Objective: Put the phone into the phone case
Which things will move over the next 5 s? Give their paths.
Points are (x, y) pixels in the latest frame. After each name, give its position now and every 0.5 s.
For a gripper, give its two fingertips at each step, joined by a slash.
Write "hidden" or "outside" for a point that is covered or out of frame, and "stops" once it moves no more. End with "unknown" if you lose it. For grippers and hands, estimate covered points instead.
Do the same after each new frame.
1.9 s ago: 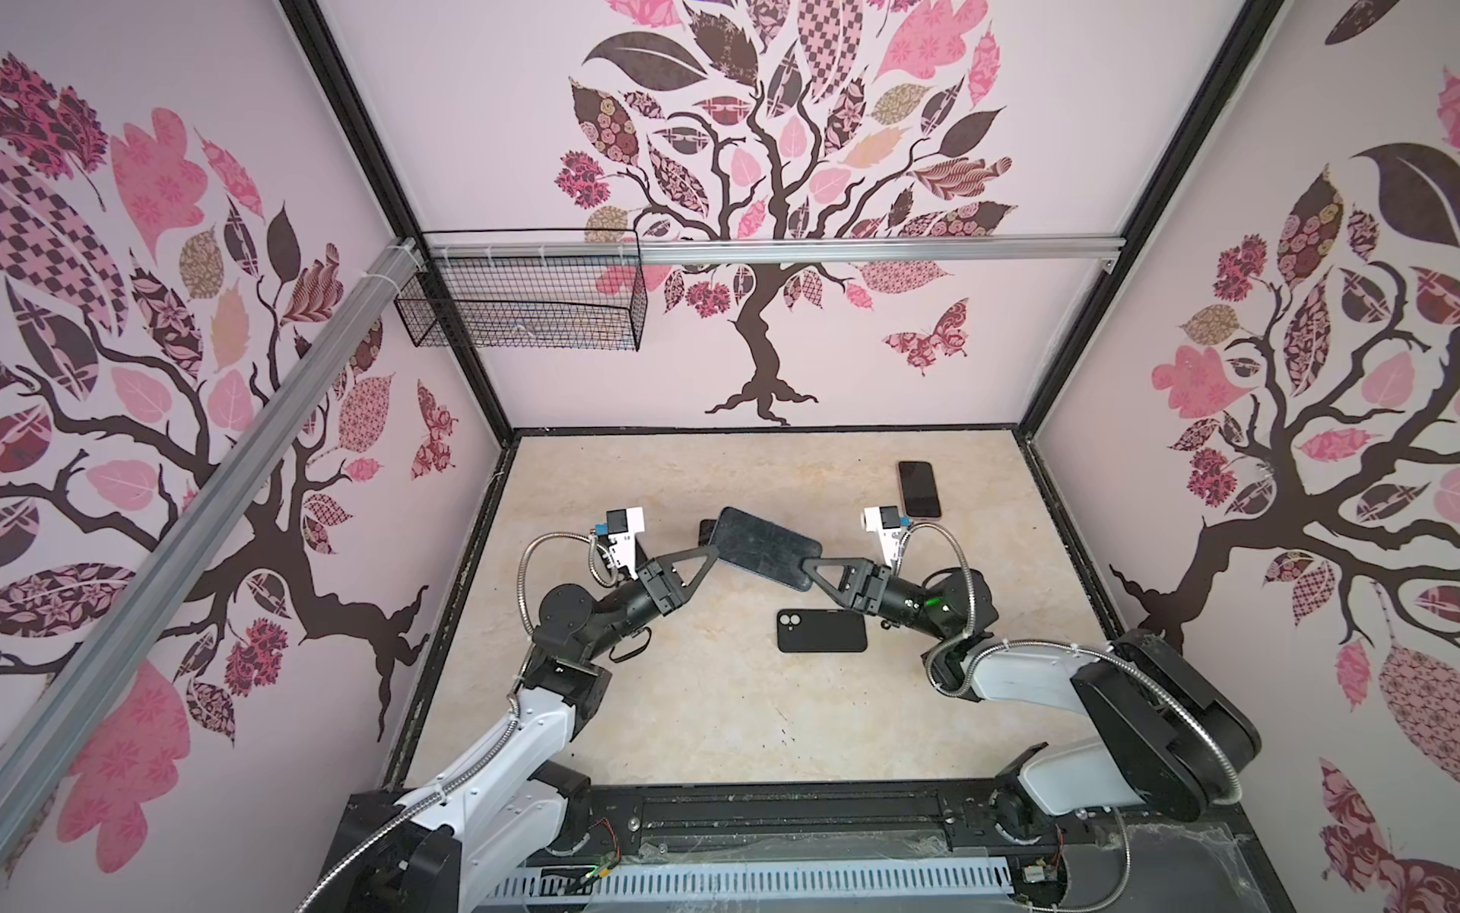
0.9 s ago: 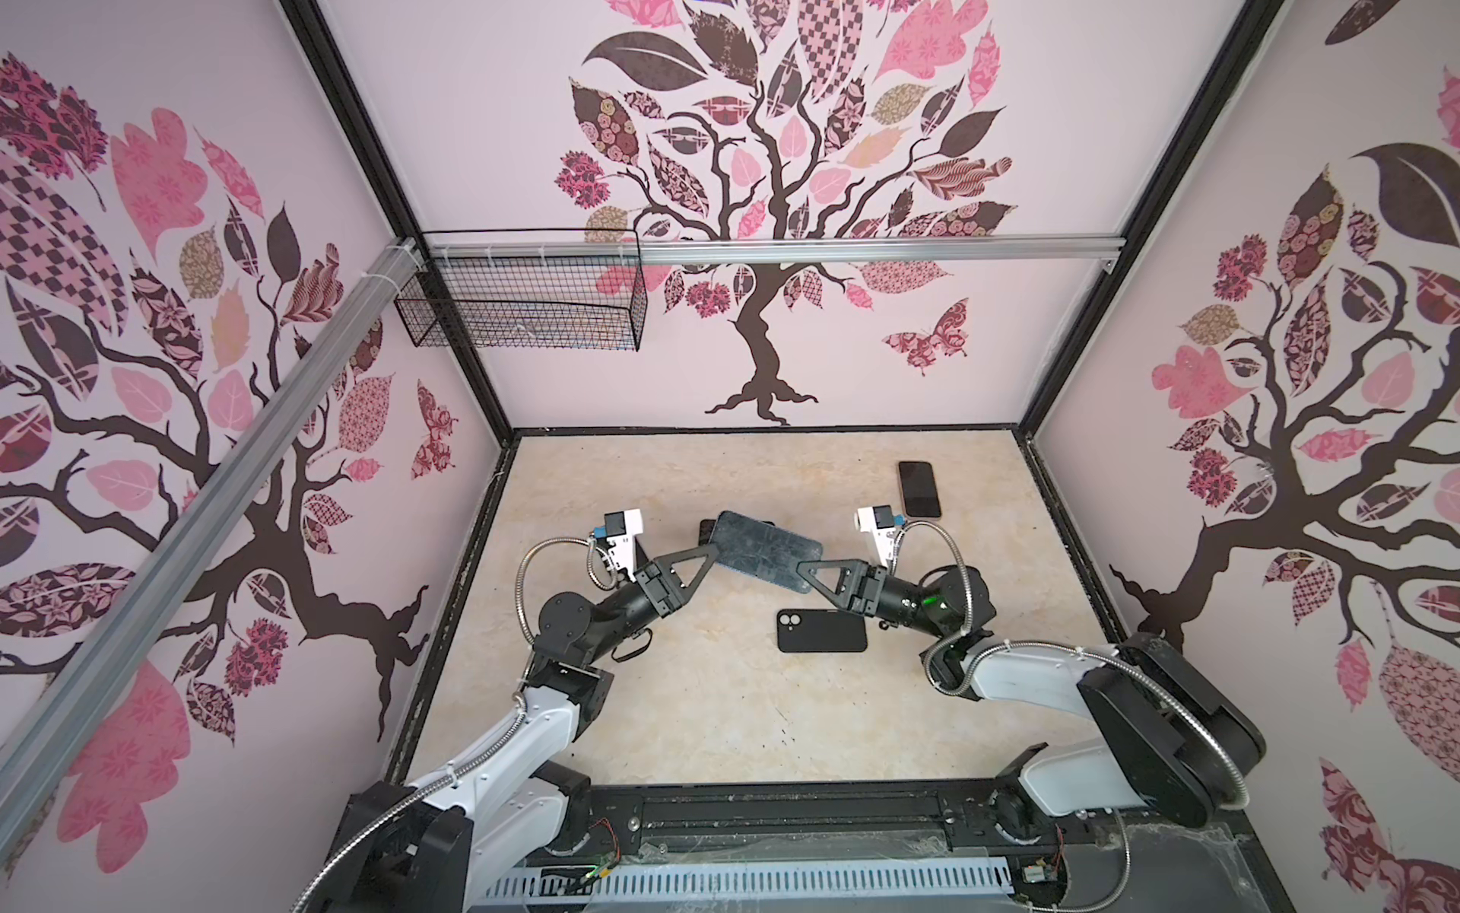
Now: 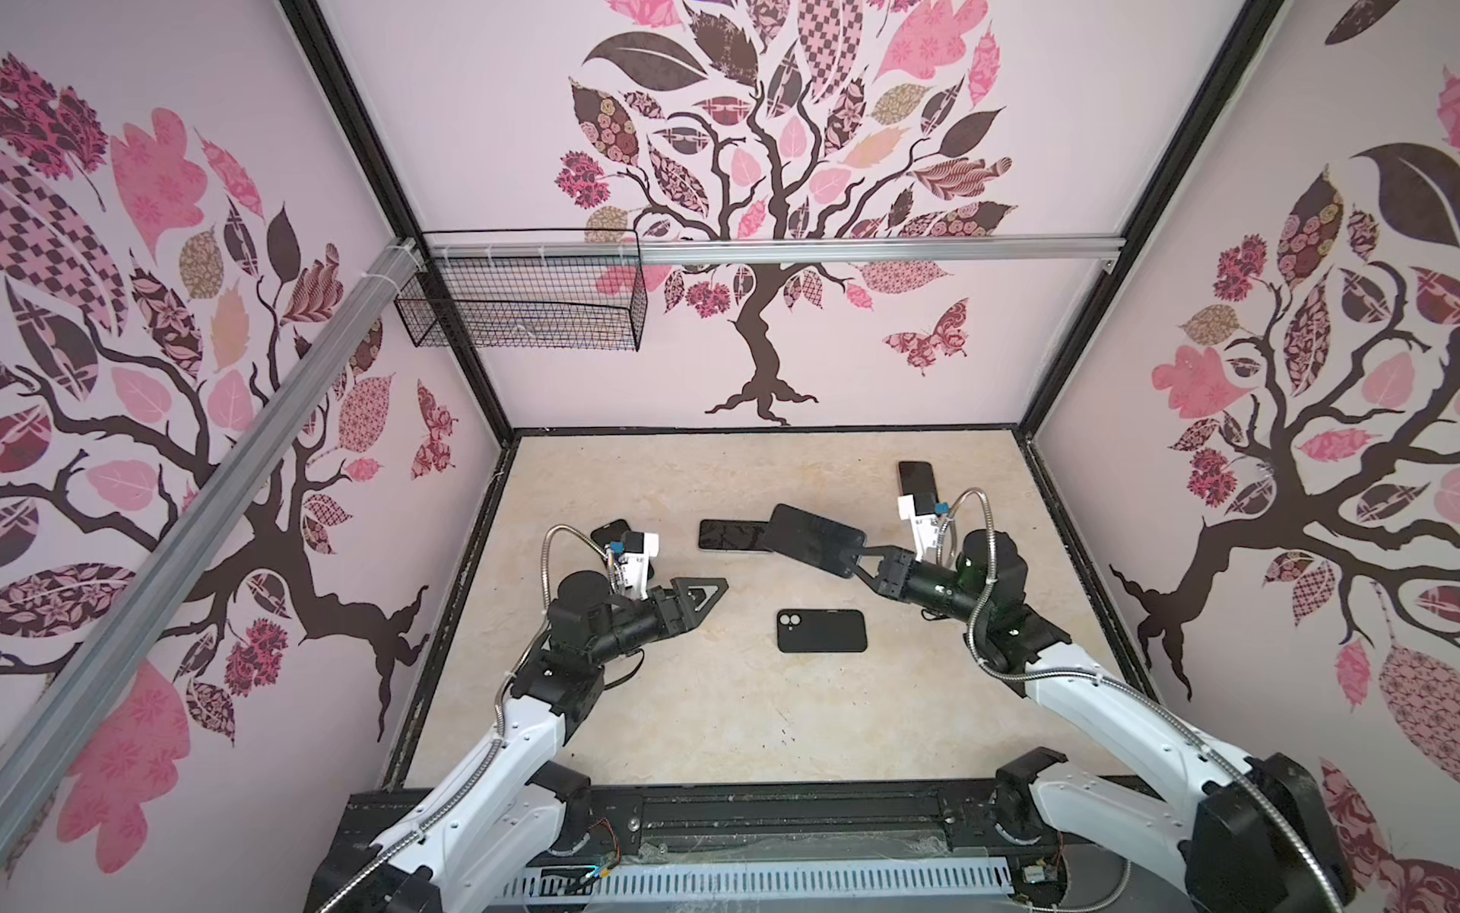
black smartphone: (814, 541) (837, 584) (830, 614) (825, 619) (820, 623) (812, 624) (802, 625) stops
left gripper: (728, 580)/(728, 589) (744, 619)/(744, 628) (746, 625)/(746, 632) (752, 627)/(751, 635) stops
right gripper: (853, 550)/(851, 564) (874, 584)/(871, 596) (865, 603)/(865, 614) (861, 605)/(862, 617) (857, 607)/(859, 619) (848, 610)/(850, 621) (839, 613)/(841, 625) (837, 616)/(839, 629) (840, 616)/(844, 633) (843, 622)/(848, 636) (843, 630)/(848, 640)

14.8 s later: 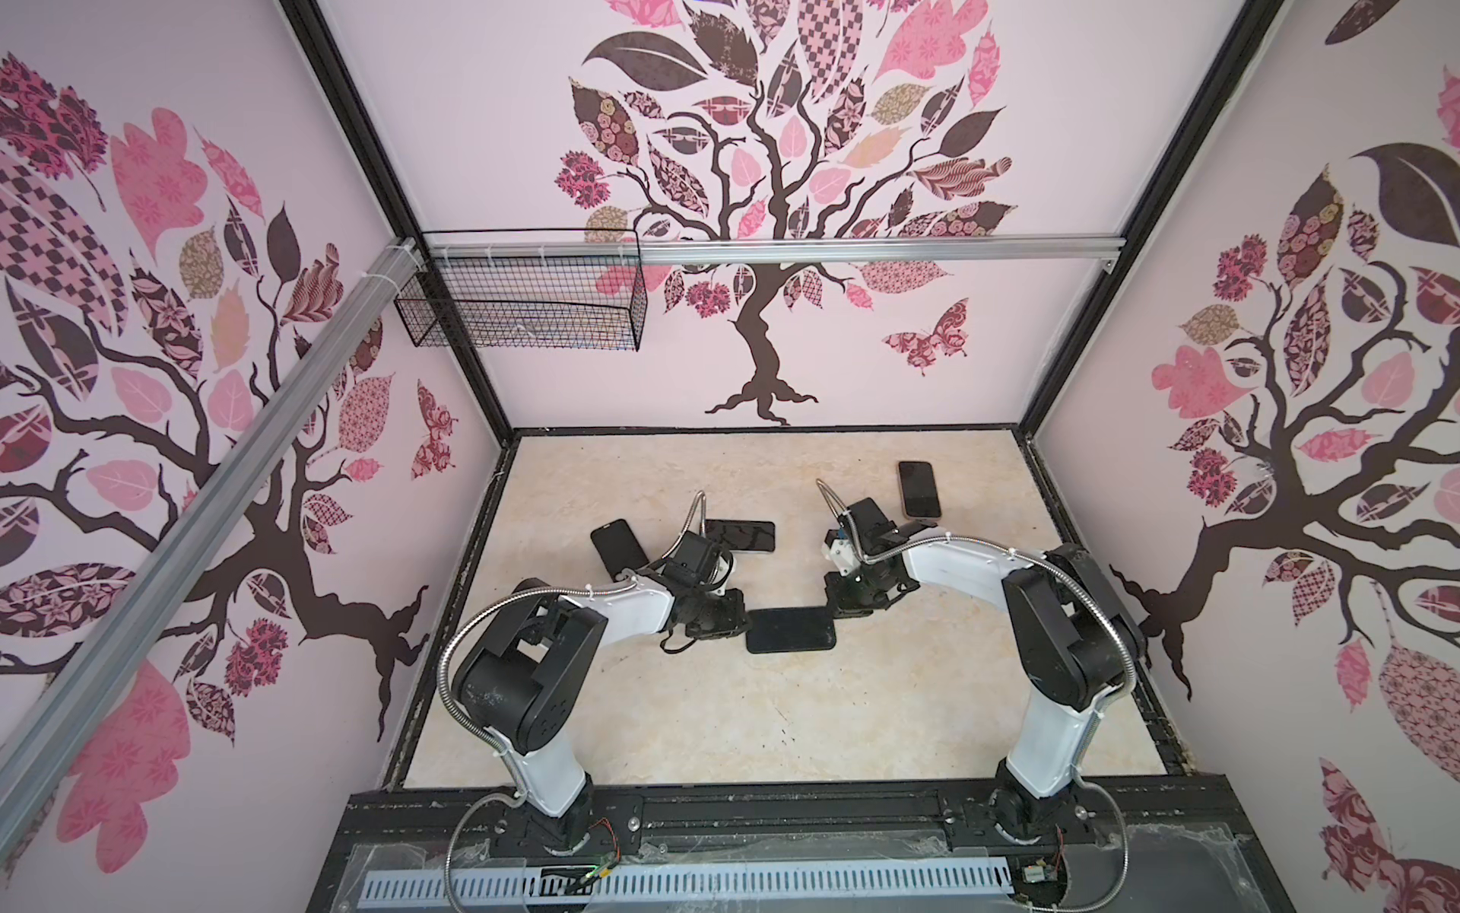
left gripper: (751, 619)/(748, 628) (751, 619)/(748, 628) (751, 619)/(748, 628) (751, 619)/(748, 628) (751, 619)/(748, 628) (751, 619)/(748, 628) (749, 620)/(747, 629) (747, 621)/(744, 630) (734, 621)/(732, 631) (722, 621)/(719, 632) (702, 619)/(701, 632)

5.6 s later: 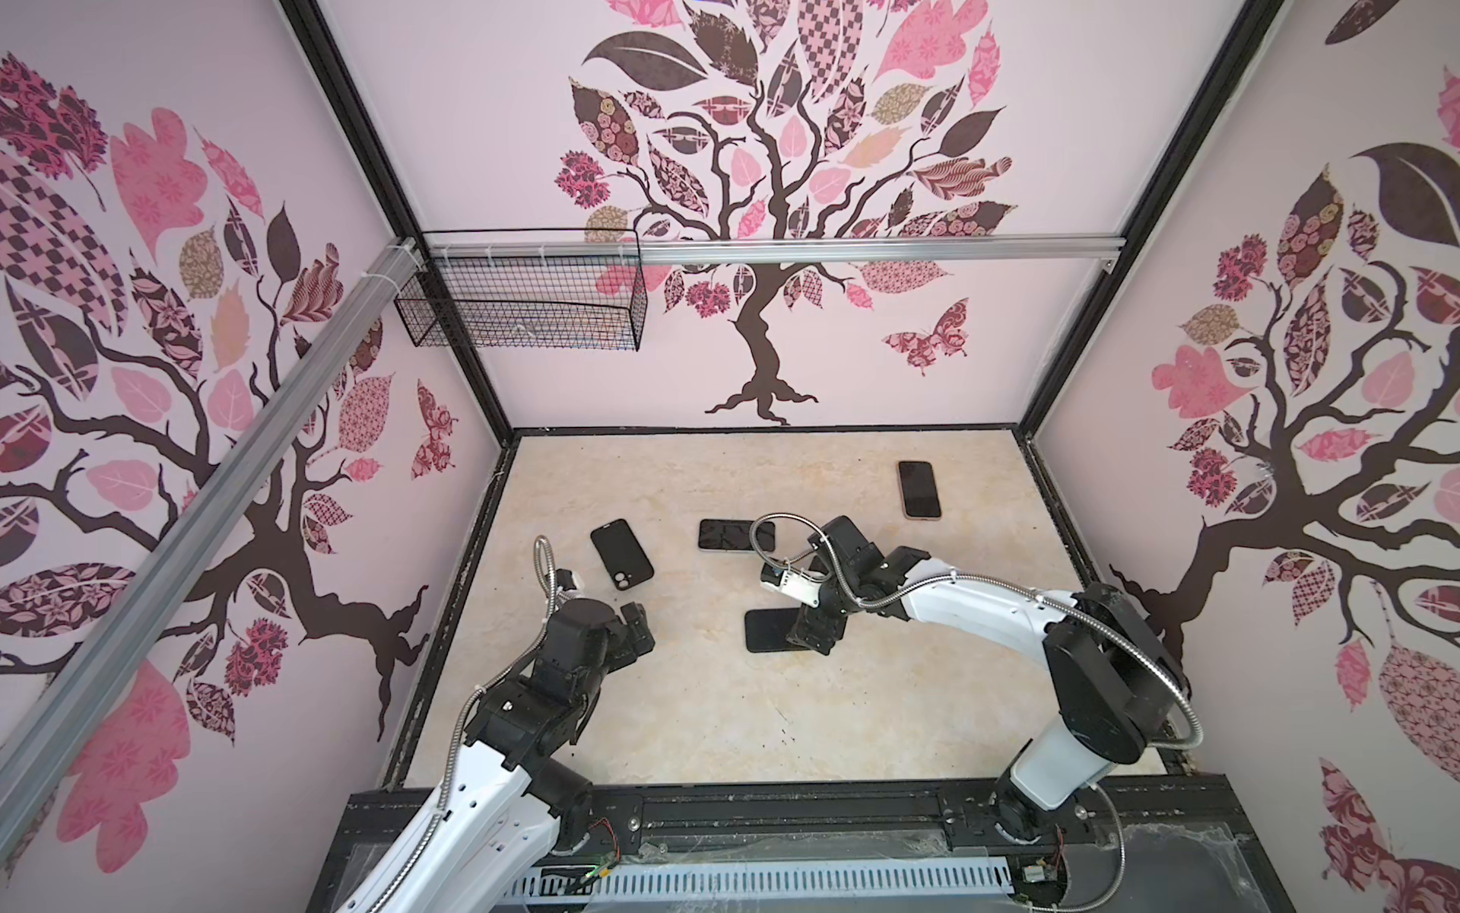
black smartphone: (792, 630) (792, 630) (792, 630) (790, 630) (793, 621) (808, 600) (835, 559) (864, 512) (870, 492) stops
black phone case: (792, 630) (792, 630) (792, 630) (790, 630) (793, 621) (808, 600) (835, 559) (864, 512) (870, 494) stops
right gripper: (792, 632)/(810, 653) (789, 619)/(796, 650) (792, 612)/(795, 653) (791, 609)/(792, 653) (797, 603)/(793, 643) (818, 586)/(802, 617) (849, 551)/(822, 569) (882, 509)/(845, 514) (888, 490)/(851, 494) stops

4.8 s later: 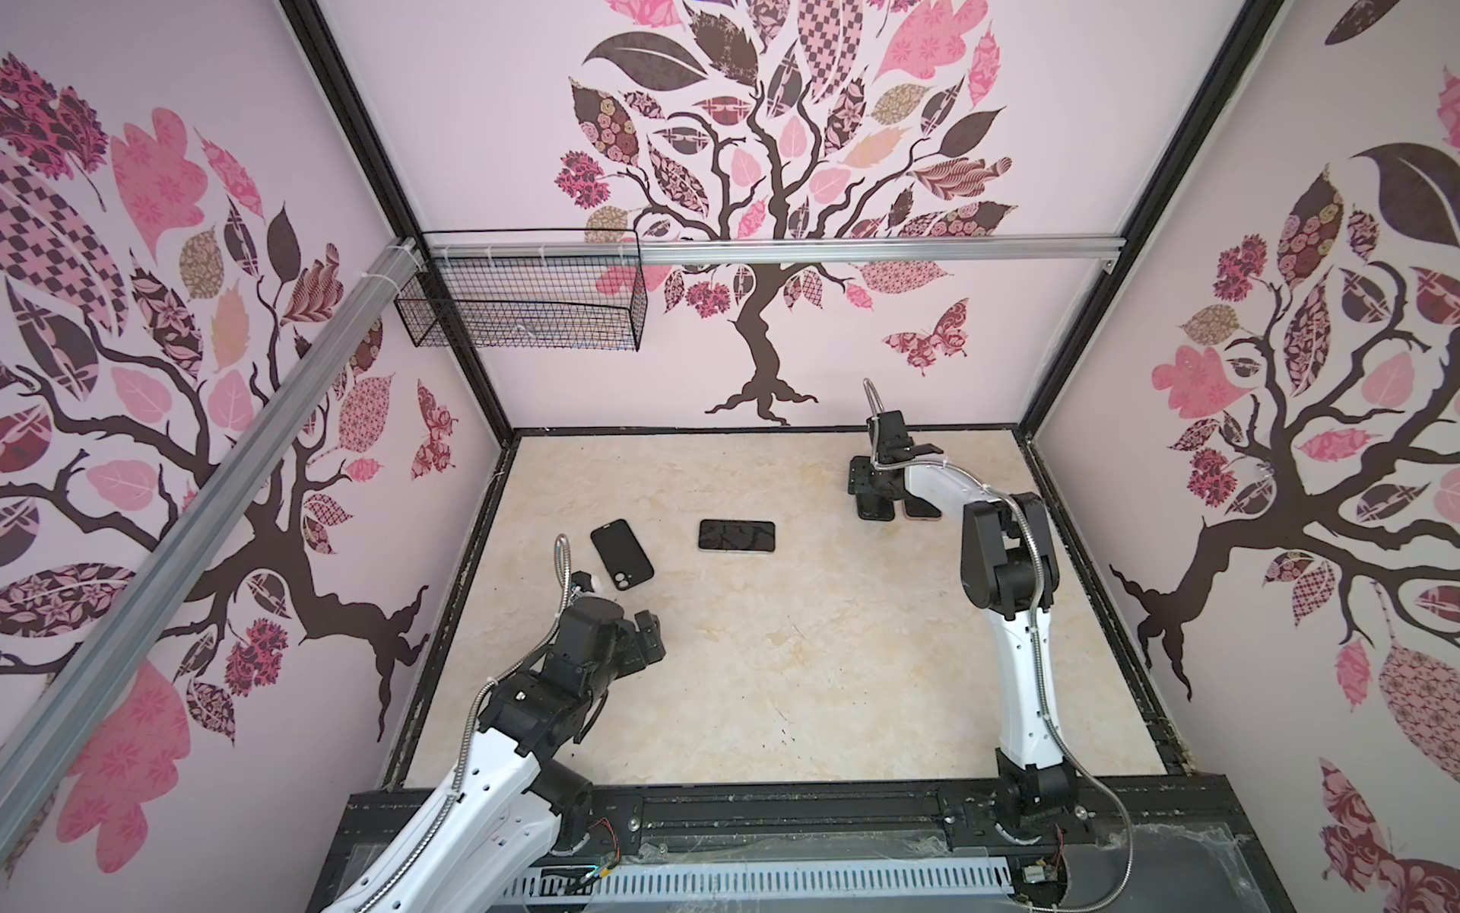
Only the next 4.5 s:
black phone case: (623, 552) (623, 552) (623, 552) (623, 552) (623, 552) (623, 552) (624, 552) (624, 551) (636, 551) (691, 555)
left gripper: (655, 619)/(662, 639) (652, 619)/(659, 639) (648, 619)/(657, 639) (650, 619)/(659, 641) (650, 591)/(657, 609) (631, 572)/(638, 584) (623, 569)/(629, 579) (617, 567)/(622, 576) (622, 564)/(626, 572) (675, 556)/(675, 565)
right gripper: (892, 486)/(851, 491) (894, 486)/(851, 491) (896, 486)/(847, 489) (894, 501)/(855, 503) (886, 519)/(879, 536) (877, 567)/(876, 581) (874, 573)/(874, 587) stops

